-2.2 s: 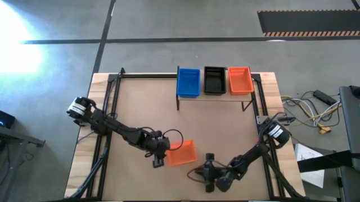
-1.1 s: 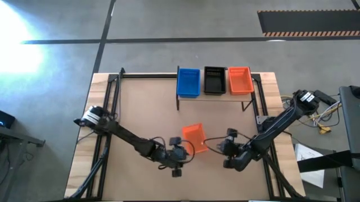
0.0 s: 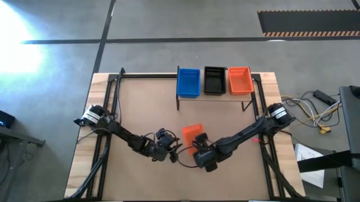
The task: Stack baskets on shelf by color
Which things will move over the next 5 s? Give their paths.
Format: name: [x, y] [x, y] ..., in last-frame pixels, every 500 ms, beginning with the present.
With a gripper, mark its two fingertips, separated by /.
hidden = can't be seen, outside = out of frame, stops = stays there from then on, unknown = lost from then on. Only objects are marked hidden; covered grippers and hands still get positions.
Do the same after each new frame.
orange plastic basket: [195, 140] [217, 111] [240, 83] [245, 73] [240, 76] [240, 80] stops
robot's left gripper: [181, 140]/[183, 144] [181, 141]/[183, 145] [184, 142]/[186, 146] [188, 143]/[190, 148] [189, 143]/[191, 148] [189, 143]/[191, 148] [190, 138]/[192, 143] [179, 103]/[182, 108] [175, 92]/[178, 96] [179, 102]/[182, 107] [180, 109]/[183, 114]
robot's right gripper: [197, 153]/[197, 152] [218, 146]/[218, 146] [242, 91]/[242, 91] [242, 85]/[242, 85] [242, 87]/[242, 86] [243, 90]/[243, 84] [237, 101]/[237, 97] [238, 107]/[239, 105] [245, 87]/[245, 87] [236, 84]/[236, 84] [234, 89]/[234, 89]

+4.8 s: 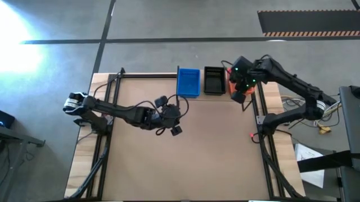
orange plastic basket: [241, 80] [240, 81] [241, 81] [239, 81] [238, 82] [235, 82] [233, 82] stops
orange plastic basket: [241, 81] [240, 82] [241, 81] [239, 82] [238, 82] [235, 82] [233, 82] stops
robot's left gripper: [180, 108]/[183, 113] [180, 110]/[182, 115] [182, 113]/[184, 118] [182, 114]/[184, 119] [182, 114]/[184, 119] [182, 116]/[184, 121] [182, 116]/[184, 121] [182, 116]/[184, 121] [181, 116]/[183, 122] [168, 91]/[172, 95] [175, 83]/[176, 84]
robot's right gripper: [234, 89]/[234, 89] [241, 86]/[241, 86] [234, 87]/[234, 87] [228, 85]/[228, 85] [229, 82]/[229, 82] [227, 78]/[227, 78] [225, 77]/[225, 77] [223, 77]/[223, 77] [227, 70]/[227, 70] [226, 87]/[226, 87] [236, 102]/[236, 102]

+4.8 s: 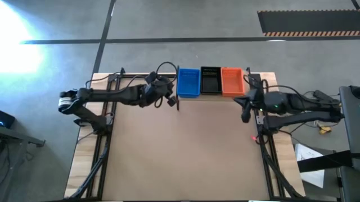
robot's left gripper: [171, 82]/[173, 85] [179, 84]/[179, 84] [174, 82]/[174, 82] [181, 82]/[181, 82] [179, 100]/[179, 101] [178, 113]/[178, 114] [159, 110]/[159, 110] [147, 111]/[147, 111] [143, 115]/[143, 115] stops
robot's right gripper: [233, 97]/[233, 97] [234, 105]/[234, 105] [229, 113]/[229, 113] [226, 122]/[226, 122] [224, 140]/[224, 140] [228, 128]/[228, 128] [230, 125]/[230, 125] stops

